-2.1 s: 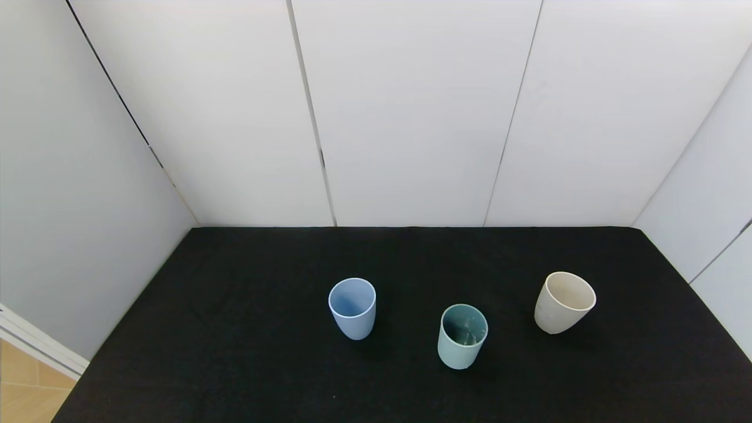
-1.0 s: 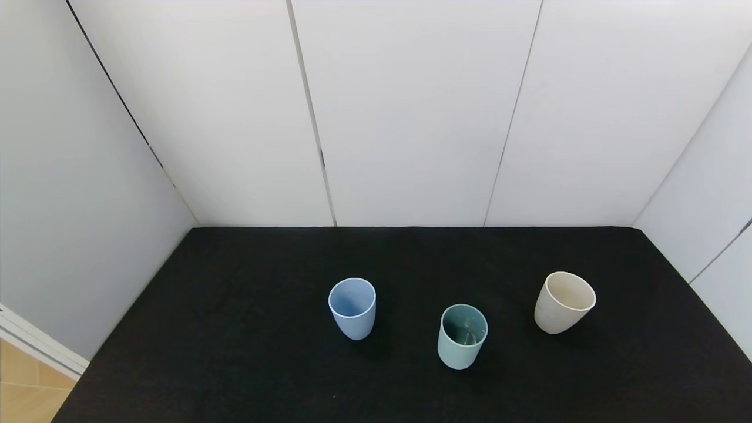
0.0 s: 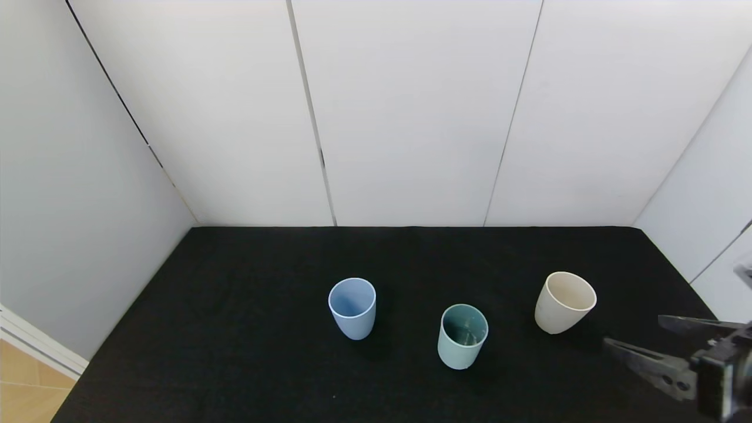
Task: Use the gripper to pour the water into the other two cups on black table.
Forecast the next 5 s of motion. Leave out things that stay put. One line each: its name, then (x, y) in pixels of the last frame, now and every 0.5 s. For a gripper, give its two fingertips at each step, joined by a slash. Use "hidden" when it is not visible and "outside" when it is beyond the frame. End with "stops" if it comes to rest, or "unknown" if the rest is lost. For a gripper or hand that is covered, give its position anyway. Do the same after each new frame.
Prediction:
teal cup: (463, 336) (463, 336) (463, 336) (463, 336) (463, 336) (463, 336) (464, 335) (466, 329) (490, 299) (559, 259) (635, 217)
robot's right gripper: (607, 343)/(657, 320) (511, 350)/(560, 323) (478, 378)/(526, 348) (451, 362)/(498, 337) (435, 333)/(482, 313) (429, 342)/(477, 324) (439, 338)/(475, 325) (442, 331)/(476, 320) (463, 301)/(500, 292) (548, 232)/(590, 226) (608, 212)/(657, 201)

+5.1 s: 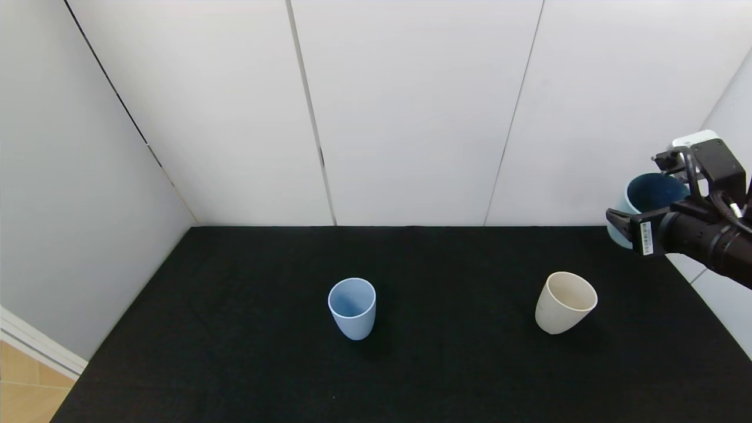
teal cup: (645, 211) (653, 237) (640, 261) (630, 265) (625, 260) (623, 257) (622, 253) (625, 248) (627, 244) (626, 247) (619, 254)
robot's right gripper: (613, 213)/(662, 201) (623, 247)/(667, 225) (620, 276)/(656, 247) (605, 283)/(635, 250) (610, 270)/(633, 233) (615, 269)/(631, 231) (619, 267)/(629, 228) (625, 261)/(633, 222) (628, 258)/(634, 218) (627, 258)/(635, 217) (606, 270)/(628, 234)

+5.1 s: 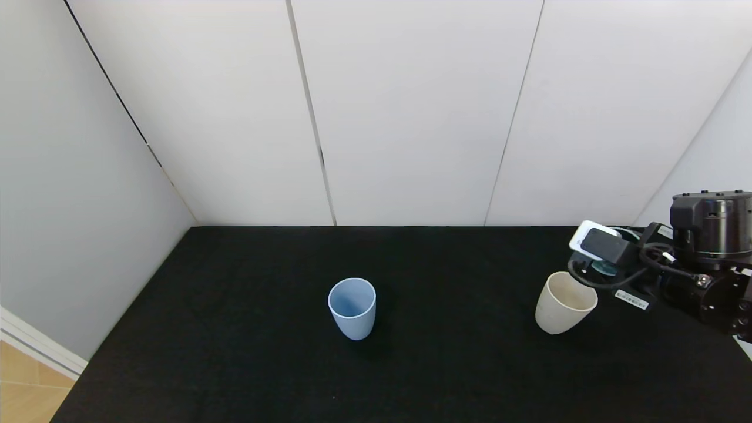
teal cup: (618, 255) (579, 237) (500, 237) (429, 249) (392, 268) (381, 264) (383, 261) (383, 260) (382, 258) (382, 257) (386, 252)
robot's right gripper: (604, 269)/(628, 234) (564, 249)/(597, 217) (475, 247)/(510, 213) (414, 263)/(444, 229) (388, 274)/(411, 237) (375, 274)/(389, 237) (373, 270)/(380, 233) (376, 270)/(378, 232) (377, 274)/(373, 236) (378, 274)/(366, 238) (385, 268)/(369, 233)

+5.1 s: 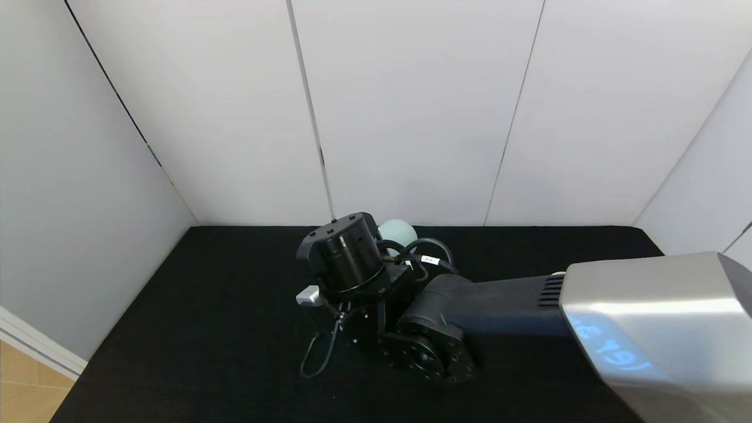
teal cup: (387, 251) (386, 250) (385, 249) (382, 254) (388, 268) (416, 315) (433, 325) (448, 332) (458, 337) (463, 339) (464, 340)
robot's right gripper: (385, 268)/(369, 233) (386, 266)/(367, 232) (385, 265)/(365, 230) (375, 267)/(369, 227) (370, 280)/(393, 243) (391, 317)/(429, 291) (412, 329)/(449, 310) (426, 339)/(461, 322) (434, 342)/(468, 325) (430, 344)/(473, 323) (427, 331)/(476, 308)

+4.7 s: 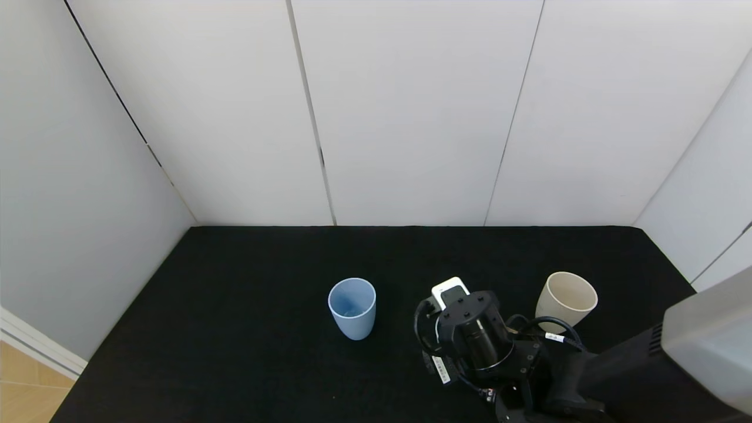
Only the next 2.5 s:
robot's right gripper: (428, 340)/(474, 319) (429, 319)/(481, 296) (452, 310)/(511, 286) (513, 301)/(583, 274) (649, 316)/(739, 283) (743, 374)/outside

